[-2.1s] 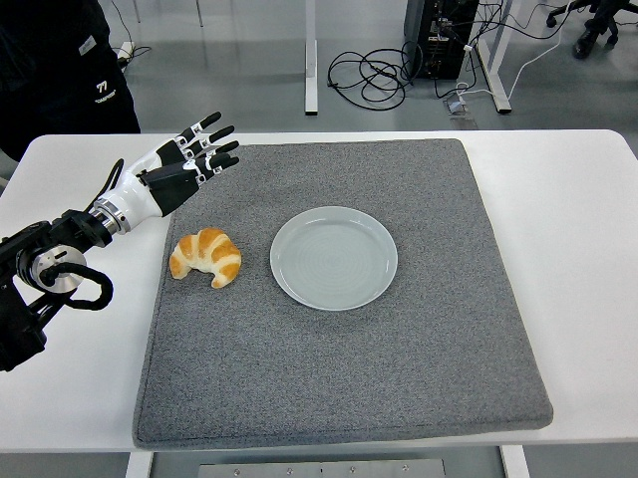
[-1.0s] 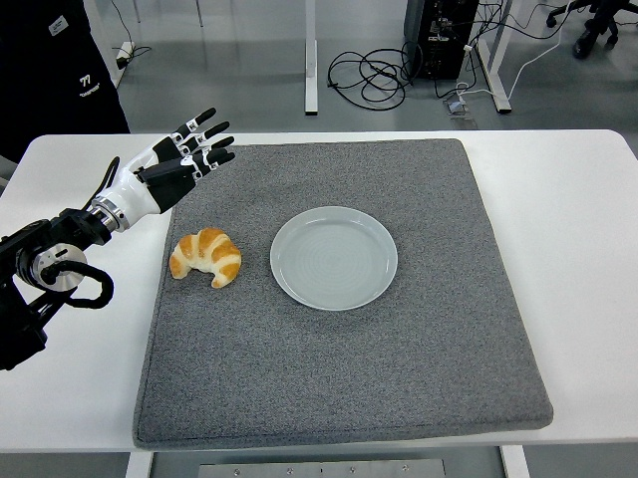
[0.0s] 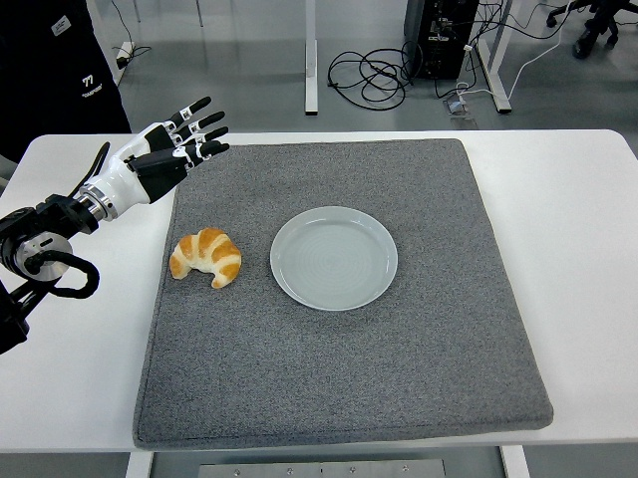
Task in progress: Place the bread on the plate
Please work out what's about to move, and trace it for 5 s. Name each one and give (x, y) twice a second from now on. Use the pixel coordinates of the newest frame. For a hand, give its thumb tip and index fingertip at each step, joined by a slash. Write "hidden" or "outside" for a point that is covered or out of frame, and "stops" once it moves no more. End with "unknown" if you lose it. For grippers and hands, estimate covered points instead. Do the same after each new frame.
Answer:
white and black robot hand: (228, 146)/(210, 100) (195, 123)/(189, 51) (187, 169)/(211, 82) (179, 216)/(228, 132) (172, 240)/(224, 161) (182, 261)/(228, 187) (187, 263)/(227, 190) (202, 273)/(240, 202) (214, 277)/(247, 207) (216, 276)/(247, 214) (216, 271)/(239, 237)

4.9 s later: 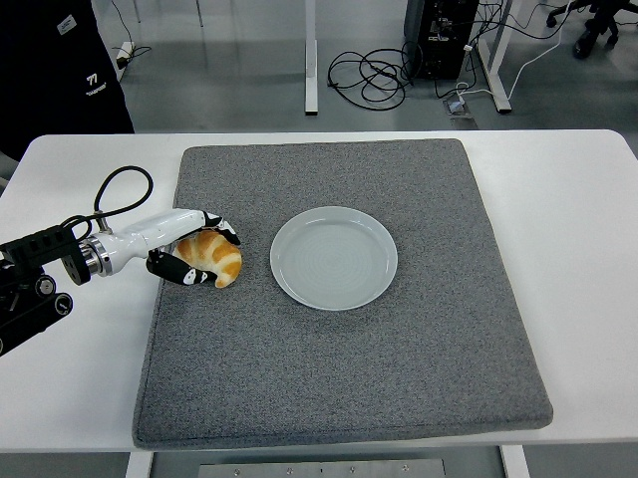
croissant: (208, 257) (208, 229) (186, 229) (204, 169) (267, 143) (329, 190) (338, 226) (336, 248) (332, 253) (327, 254) (322, 247)
white and black robot hand: (216, 277)/(239, 243) (216, 248)/(238, 216) (193, 248)/(217, 218) (211, 190)/(237, 161) (271, 166)/(301, 138) (333, 212)/(363, 186) (343, 243)/(372, 218) (341, 265)/(369, 240) (337, 271)/(363, 244) (333, 273)/(360, 242) (327, 266)/(358, 226)

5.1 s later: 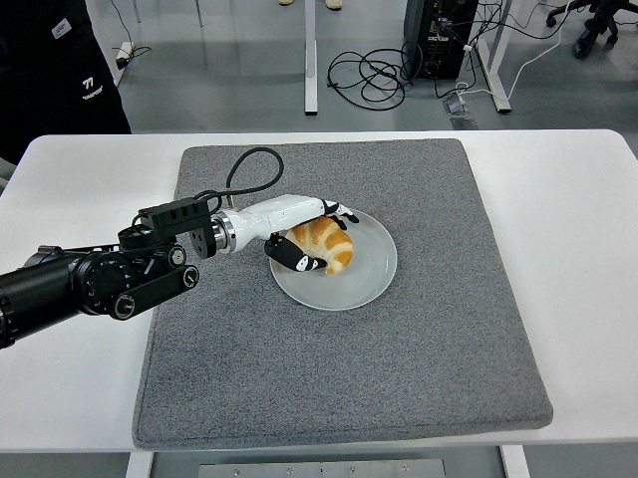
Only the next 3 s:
white and black robot hand: (326, 264)/(358, 221) (325, 268)/(360, 195) (312, 215)/(325, 132) (295, 153)/(279, 77) (244, 114)/(222, 57) (217, 119)/(197, 72) (211, 127)/(185, 83)

